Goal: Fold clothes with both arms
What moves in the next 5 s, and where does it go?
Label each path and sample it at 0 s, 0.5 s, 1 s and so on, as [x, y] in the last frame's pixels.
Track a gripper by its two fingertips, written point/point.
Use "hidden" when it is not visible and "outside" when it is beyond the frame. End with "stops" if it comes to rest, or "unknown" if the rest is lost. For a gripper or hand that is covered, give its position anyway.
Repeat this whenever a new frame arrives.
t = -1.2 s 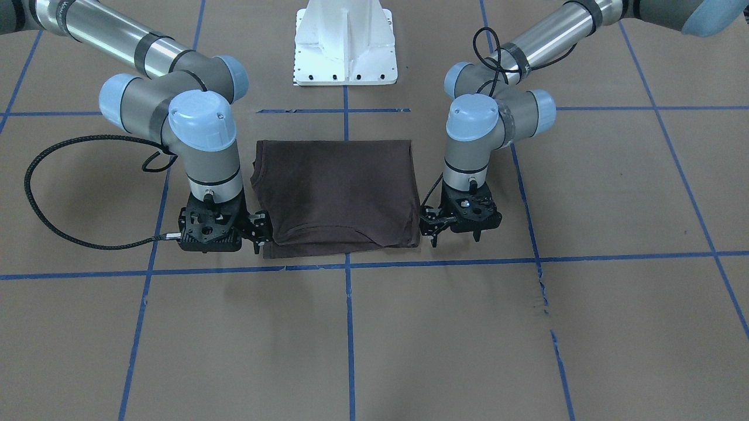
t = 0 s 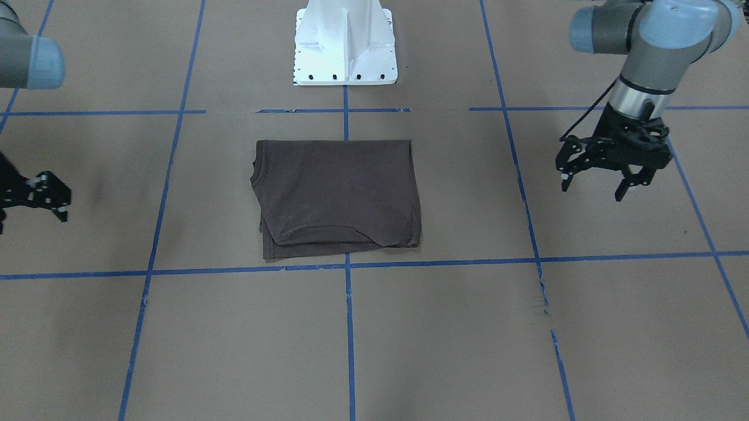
robot's left gripper: [612, 200]/[563, 191] [703, 182]/[655, 175] [746, 162]/[705, 156] [742, 135]/[706, 130] [743, 133]/[707, 127] outside/[720, 126] outside outside stops
robot's right gripper: [66, 219]/[7, 230] outside outside outside outside outside stops

